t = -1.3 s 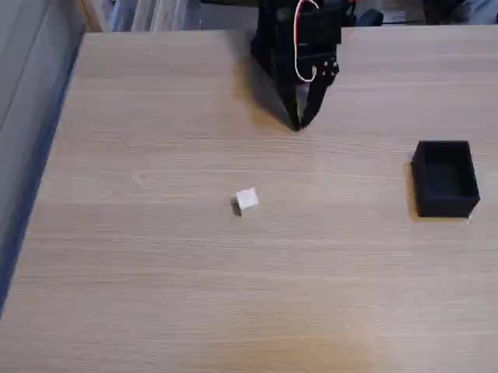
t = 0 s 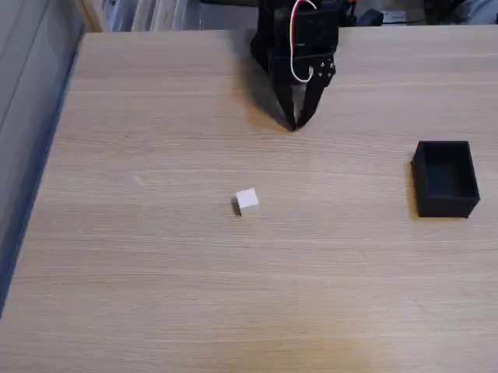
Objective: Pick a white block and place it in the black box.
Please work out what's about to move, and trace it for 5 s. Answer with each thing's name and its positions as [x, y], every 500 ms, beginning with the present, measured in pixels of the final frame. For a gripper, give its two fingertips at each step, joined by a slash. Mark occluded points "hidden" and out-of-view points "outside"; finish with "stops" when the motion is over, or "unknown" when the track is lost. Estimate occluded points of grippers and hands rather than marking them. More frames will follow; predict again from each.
white block: [247, 201] [247, 201] [247, 201] [247, 201] [247, 201] [247, 201] [247, 201] [242, 202] [245, 194] [297, 151] [364, 121]
gripper: [297, 127]/[297, 127] [294, 128]/[294, 128] [297, 116]/[297, 116] [285, 114]/[296, 113] [259, 136]/[297, 136] [239, 179]/[279, 180] [232, 198]/[272, 200] [226, 206]/[265, 208] [224, 210]/[239, 211] [244, 182]/[258, 182] [356, 115]/[369, 111]

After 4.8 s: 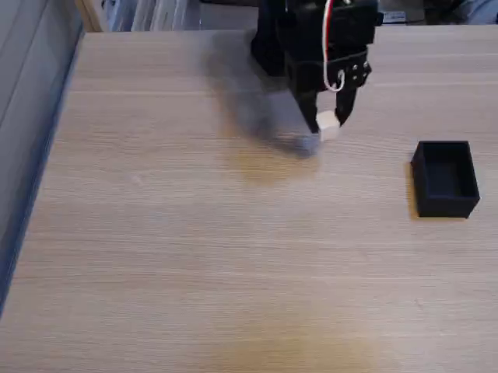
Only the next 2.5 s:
white block: [328, 125] [416, 114] [461, 146] [443, 162] [435, 167] [434, 166]
gripper: [316, 134]/[329, 131] [400, 125]/[414, 121] [447, 152]/[461, 148] [436, 161]/[470, 156] [344, 131]/[344, 131] [295, 118]/[295, 118]

